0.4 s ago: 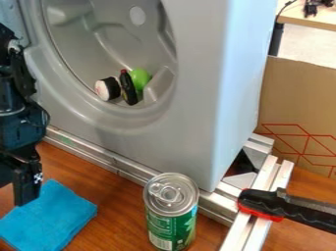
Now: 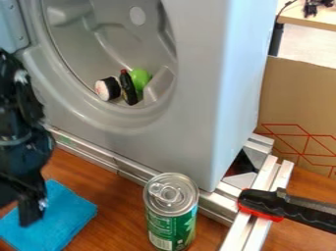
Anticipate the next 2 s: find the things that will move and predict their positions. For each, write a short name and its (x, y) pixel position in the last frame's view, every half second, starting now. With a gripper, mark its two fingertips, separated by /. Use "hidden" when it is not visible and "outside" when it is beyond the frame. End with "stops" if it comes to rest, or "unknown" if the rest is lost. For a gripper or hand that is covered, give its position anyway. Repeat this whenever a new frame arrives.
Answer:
blue cloth: (45, 221) (45, 221) (45, 221) (44, 205) (40, 182)
black robot gripper: (27, 225)/(0, 205) (45, 238)/(19, 217) (56, 235)/(33, 217) (55, 214)/(35, 196) (50, 190)/(29, 174)

